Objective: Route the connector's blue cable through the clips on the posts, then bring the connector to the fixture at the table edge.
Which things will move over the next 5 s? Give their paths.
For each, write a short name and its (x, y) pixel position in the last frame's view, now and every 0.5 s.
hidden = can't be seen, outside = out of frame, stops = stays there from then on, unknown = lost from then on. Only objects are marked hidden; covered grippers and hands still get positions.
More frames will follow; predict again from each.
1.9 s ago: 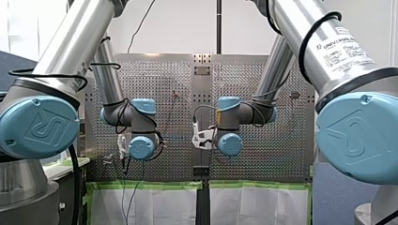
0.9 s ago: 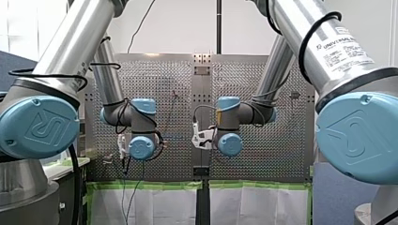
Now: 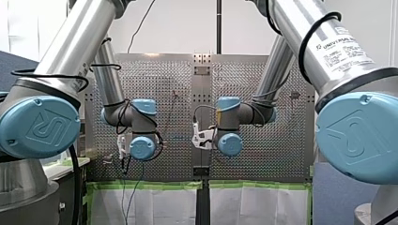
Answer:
blue cable with connector: (142, 171) (142, 172) (140, 172) (139, 170) (138, 159) (137, 150) (136, 147) (135, 145) stops
robot's left gripper: (155, 138) (156, 142) (156, 146) (154, 140) (153, 122) (153, 106) (156, 93) stops
robot's right gripper: (214, 133) (206, 138) (205, 146) (210, 140) (204, 114) (208, 101) (212, 100) (213, 95) (218, 94) (219, 96) (221, 94)

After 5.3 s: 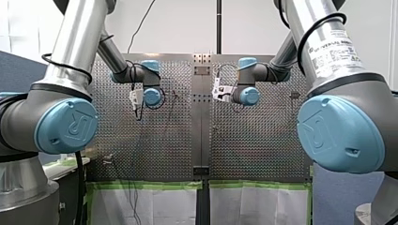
blue cable with connector: (138, 143) (142, 143) (146, 143) (149, 143) (150, 143) (151, 143) (153, 143) (154, 143) (150, 143) (154, 143) (154, 143)
robot's left gripper: (157, 93) (160, 94) (161, 98) (160, 98) (160, 98) (162, 99) (158, 104) (161, 101) (164, 103) (167, 106) (168, 102)

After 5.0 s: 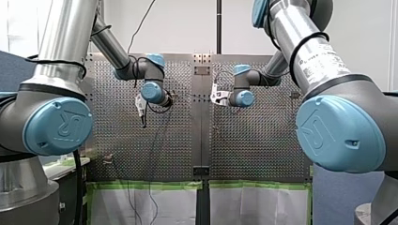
robot's left gripper: (168, 102) (170, 94) (171, 94) (171, 93) (178, 91) (187, 87) (187, 93) (186, 95) (182, 90) (188, 93) (188, 93)

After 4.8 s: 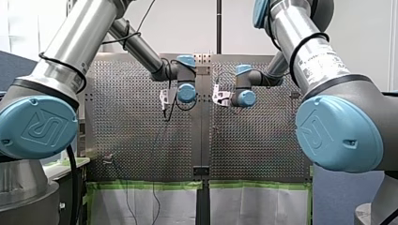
blue cable with connector: (155, 144) (155, 144) (155, 144) (157, 144) (159, 144) (158, 144) (156, 145) (151, 146) (145, 147) (145, 149) (148, 150)
robot's left gripper: (187, 96) (192, 98) (188, 97) (187, 100) (184, 99) (183, 99) (184, 100) (186, 103) (186, 111) (187, 115) (188, 121)

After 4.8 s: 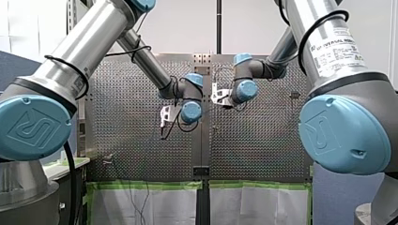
blue cable with connector: (148, 149) (147, 151) (149, 153) (152, 155) (155, 155) (155, 155) (156, 155) (158, 155) stops
robot's left gripper: (187, 119) (190, 121) (194, 121) (196, 130) (199, 130) (201, 131) stops
robot's right gripper: (226, 103) (229, 112) (235, 133) (241, 133) (247, 131) (251, 132) (253, 131) stops

